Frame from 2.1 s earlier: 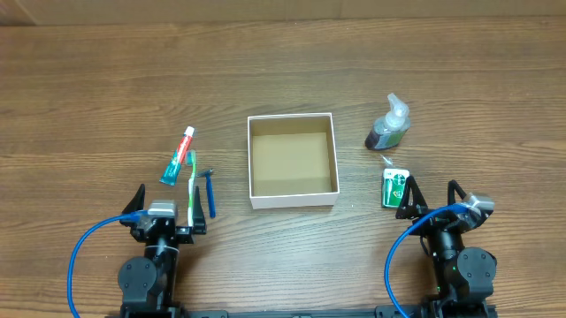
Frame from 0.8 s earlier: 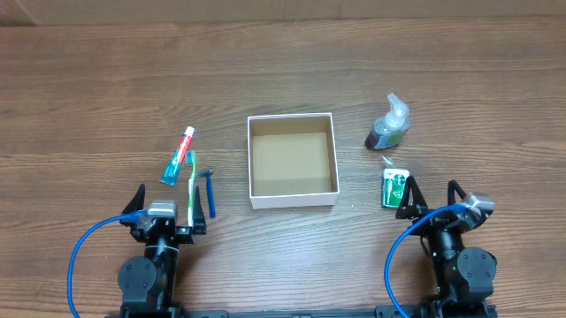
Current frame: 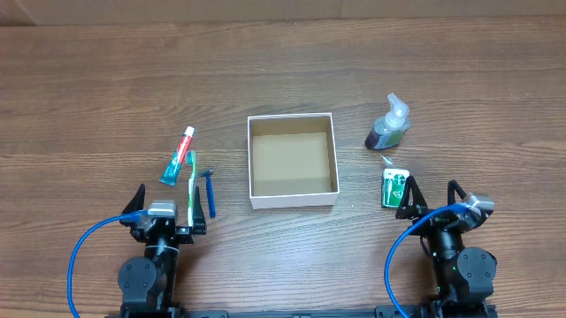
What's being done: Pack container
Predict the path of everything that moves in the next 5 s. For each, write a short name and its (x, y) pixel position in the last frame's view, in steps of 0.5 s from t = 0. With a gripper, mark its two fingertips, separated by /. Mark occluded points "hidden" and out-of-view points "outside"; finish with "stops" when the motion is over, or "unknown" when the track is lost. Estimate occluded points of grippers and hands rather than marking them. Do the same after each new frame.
clear pump soap bottle: (389, 126) (389, 126) (389, 126) (389, 126) (389, 126) (389, 126) (389, 126) (373, 118) (346, 106) (320, 124) (309, 132)
robot's right gripper: (410, 179)/(450, 182) (406, 180)/(446, 181) (380, 193)/(415, 179) (405, 100)/(450, 107) (384, 107)/(427, 104) (378, 111)/(400, 107) (385, 110)/(399, 108) (392, 102)/(405, 100) (347, 92)/(362, 89) (307, 103)/(320, 100) (297, 105)/(309, 103)

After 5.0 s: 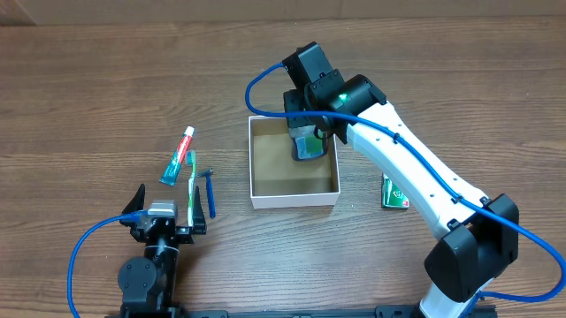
green soap packet: (395, 187) (395, 187) (395, 187) (395, 187) (395, 187) (395, 187) (395, 189) (390, 188) (364, 181) (338, 174) (316, 170)
robot's right gripper: (297, 106)/(309, 103) (305, 106)/(317, 103) (301, 114)/(329, 109) (362, 123)/(403, 123) (386, 153)/(428, 161) (377, 188)/(418, 195) (381, 192)/(410, 197) (387, 181)/(408, 185) (326, 154)/(348, 151) (311, 163)/(333, 161) (306, 165)/(338, 162)

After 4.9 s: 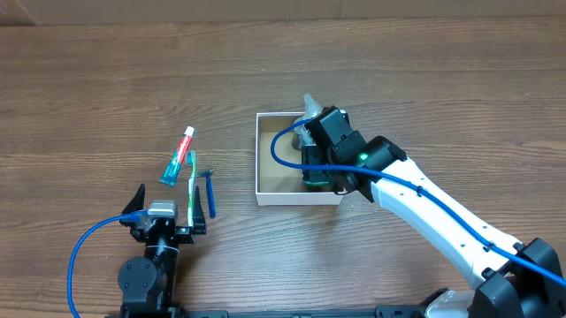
green and white toothbrush: (191, 188) (191, 188) (191, 188) (191, 188) (191, 188) (191, 188) (191, 188) (191, 188) (191, 188) (194, 188) (187, 200)
robot's left gripper: (145, 186)/(195, 189) (145, 186)/(195, 189) (145, 186)/(195, 189) (181, 190)/(214, 191) (185, 208)/(217, 204) (169, 207)/(210, 188) (167, 195)/(204, 185) (179, 193)/(198, 189) (182, 192)/(198, 189) (192, 182)/(195, 182) (185, 193)/(186, 193)
robot's right gripper: (306, 164)/(336, 161) (369, 147)/(416, 156) (429, 147)/(474, 170) stops

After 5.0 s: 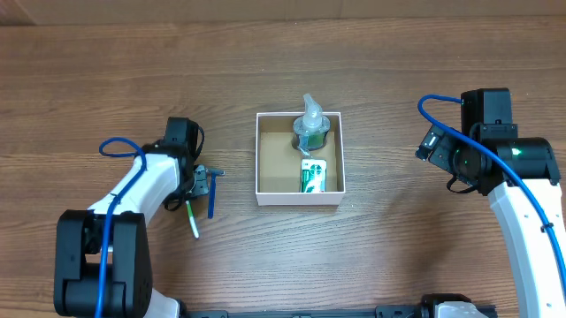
green and white toothbrush: (187, 200) (226, 178) (273, 160) (282, 152) (280, 161) stops
robot's left gripper: (185, 193)/(186, 193) (208, 146)/(210, 146) (280, 143)/(283, 143) (272, 141)/(293, 139) (243, 164)/(265, 162) (209, 169)/(237, 168) (198, 196)/(232, 191) (204, 195)/(229, 192) (204, 196)/(230, 193) (209, 197)/(224, 196) (214, 197)/(218, 197)

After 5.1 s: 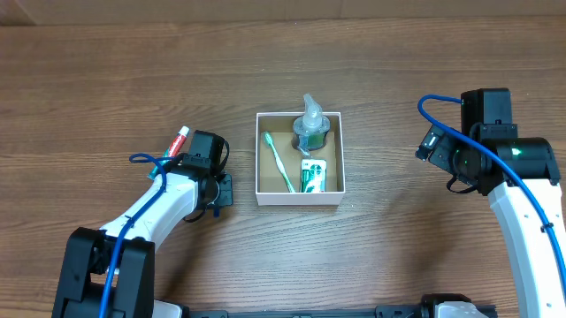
blue razor: (215, 192) (215, 192) (220, 175) (228, 146) (251, 147) (281, 164) (286, 162) stops
robot's left gripper: (214, 197)/(218, 197) (209, 197)/(223, 196) (214, 198)/(215, 198) (219, 148)/(219, 148) (275, 146)/(275, 146) (256, 149)/(292, 148) (149, 155)/(195, 148) (133, 156)/(177, 159) (106, 170)/(148, 159) (118, 183)/(157, 172) (114, 164)/(152, 150)

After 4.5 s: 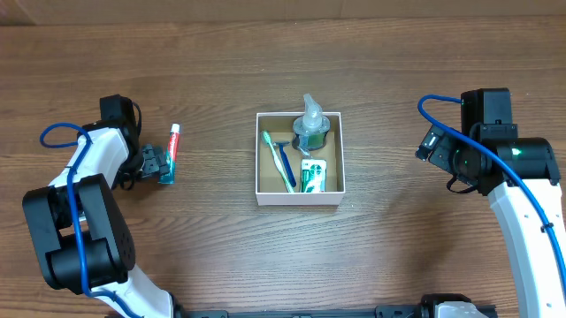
red and teal toothpaste tube: (171, 155) (170, 155) (169, 155) (169, 155) (171, 155) (198, 151) (257, 138) (293, 143) (284, 168) stops
robot's left gripper: (118, 183)/(157, 172) (114, 164)/(152, 150) (156, 143)/(191, 134) (162, 149)/(189, 143) (168, 150)/(183, 147) (171, 140)/(176, 139) (246, 112)/(252, 111) (292, 131)/(298, 131) (272, 136)/(301, 133) (186, 121)/(228, 103) (157, 126)/(197, 102)

